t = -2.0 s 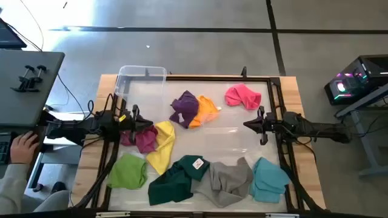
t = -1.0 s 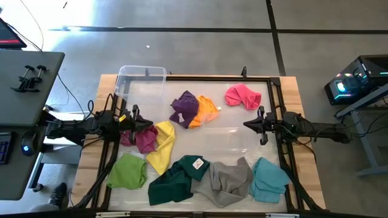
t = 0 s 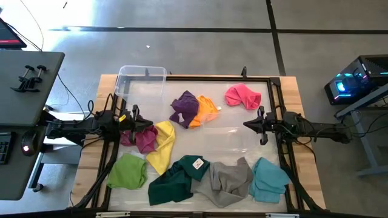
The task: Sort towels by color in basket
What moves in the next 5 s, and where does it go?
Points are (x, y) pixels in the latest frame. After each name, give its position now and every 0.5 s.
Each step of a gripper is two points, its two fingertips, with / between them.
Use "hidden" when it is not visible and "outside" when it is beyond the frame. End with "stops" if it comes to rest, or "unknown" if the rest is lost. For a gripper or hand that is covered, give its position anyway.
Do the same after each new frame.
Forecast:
light blue towel: (269, 180) (269, 180) (269, 180) (269, 180) (269, 180) (269, 180) (269, 180) (268, 181) (268, 181) (268, 181) (261, 171)
robot's left gripper: (153, 123)/(153, 123) (153, 123)/(153, 123) (153, 123)/(153, 123) (152, 120)/(152, 120) (153, 115)/(153, 115) (158, 116)/(158, 116) (158, 114)/(158, 114) (158, 115)/(158, 115) (158, 123)/(158, 123) (160, 133)/(160, 133) (161, 137)/(161, 137)
robot's right gripper: (243, 124)/(243, 124) (243, 124)/(243, 124) (243, 124)/(243, 124) (243, 124)/(243, 124) (243, 124)/(243, 124) (244, 122)/(244, 122) (259, 112)/(259, 112) (241, 144)/(241, 144) (265, 177)/(265, 177) (267, 183)/(270, 177) (268, 181)/(268, 180)

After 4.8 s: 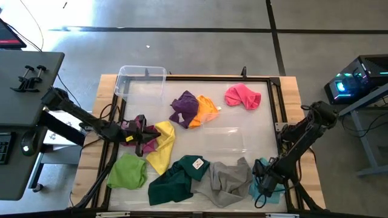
light blue towel: (267, 181) (251, 155) (236, 130) (229, 123) (228, 130) (228, 136) stops
gray towel: (224, 182) (224, 182) (224, 182) (224, 182) (224, 182) (224, 182) (224, 182) (224, 182) (221, 181) (212, 178) (202, 174)
robot's left gripper: (161, 134)/(161, 134) (162, 139)/(162, 139) (164, 141)/(164, 141) (165, 143)/(165, 143) (165, 143)/(165, 143) (167, 144)/(167, 144) (168, 149)/(168, 149) (168, 149)/(168, 149) (178, 161)/(178, 161) (188, 177)/(188, 177) (196, 180)/(193, 190)
robot's right gripper: (266, 182)/(267, 179) (262, 180)/(262, 180) (238, 133)/(238, 133) (235, 129)/(235, 128) (234, 130)/(235, 125) (228, 155)/(228, 151) (228, 185)/(228, 181) (227, 191)/(228, 181) (231, 185)/(231, 185) (219, 177)/(219, 176) (199, 175)/(199, 175)

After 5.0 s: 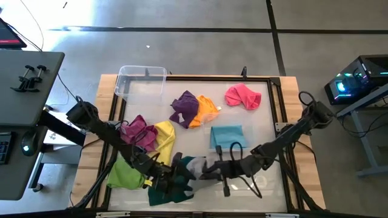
gray towel: (202, 174) (204, 175) (205, 176) (191, 153) (152, 92) (131, 59) (136, 68) (141, 76) (143, 77) (145, 77) (145, 83)
robot's left gripper: (196, 180)/(193, 190) (202, 172)/(199, 185) (204, 176)/(202, 186) (195, 164)/(195, 164) (153, 91)/(153, 91) (124, 46)/(124, 46) (136, 56)/(136, 56) (138, 67)/(142, 69) (140, 74)/(145, 77) (146, 76)/(149, 78) (153, 85)/(154, 85)
robot's right gripper: (199, 175)/(199, 175) (199, 183)/(199, 183) (199, 183)/(199, 182) (224, 193)/(221, 184) (220, 204)/(218, 196) (214, 201)/(213, 193) (215, 200)/(213, 193) (215, 200)/(213, 192) (213, 198)/(211, 190) (207, 190)/(205, 183) (207, 192)/(205, 185)

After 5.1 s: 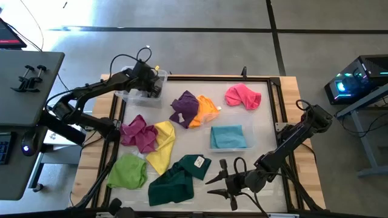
robot's left gripper: (153, 85)/(153, 86) (149, 76)/(149, 76) (144, 79)/(148, 82) (160, 103)/(161, 106) (156, 96)/(157, 97) (169, 114)/(170, 116) (176, 129)/(176, 131) (173, 146)/(173, 148) (162, 154)/(163, 156) (152, 149)/(152, 152) (152, 150)/(153, 152)
robot's right gripper: (207, 192)/(205, 185) (207, 192)/(206, 184) (208, 192)/(206, 185) (207, 191)/(205, 183) (207, 190)/(205, 183) (206, 189)/(205, 182) (202, 181)/(201, 174) (189, 179)/(187, 172) (170, 168)/(169, 158) (161, 159)/(162, 149) (166, 151)/(166, 151)

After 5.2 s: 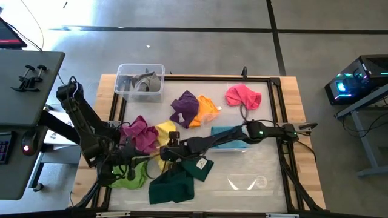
yellow towel: (164, 145) (182, 152) (195, 146) (209, 140) (222, 134) stops
robot's left gripper: (149, 156)/(150, 158) (147, 158)/(147, 160) (150, 159)/(150, 162) (151, 163)/(151, 165) (154, 158)/(155, 160) (158, 152)/(159, 154) (170, 140)/(171, 142) (179, 117)/(182, 122) (182, 106)/(187, 112) (184, 112)/(188, 118) (184, 116)/(185, 116)
robot's right gripper: (167, 150)/(167, 149) (186, 151)/(186, 151) (223, 129)/(223, 128) (227, 133)/(227, 133) (227, 126)/(229, 122) (215, 132)/(216, 127) (204, 168)/(204, 161) (207, 175)/(206, 169) (205, 173)/(205, 167) stops

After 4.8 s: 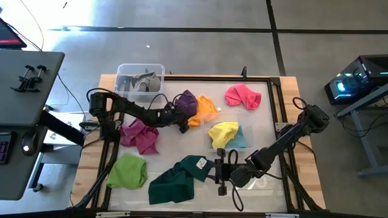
dark purple towel: (185, 107) (183, 108) (180, 112) (178, 118) (177, 112) (177, 106) (161, 92) (145, 82) stops
orange towel: (202, 111) (192, 119) (185, 124) (185, 130) (187, 130) stops
robot's left gripper: (185, 115)/(186, 116) (183, 114)/(183, 114) (177, 118)/(177, 118) (172, 122)/(175, 127) (181, 119)/(184, 124) (185, 114)/(185, 114) (147, 81)/(147, 81) (138, 79)/(138, 79) (134, 73)/(139, 76) (141, 81)/(144, 84) (139, 78)/(139, 78)

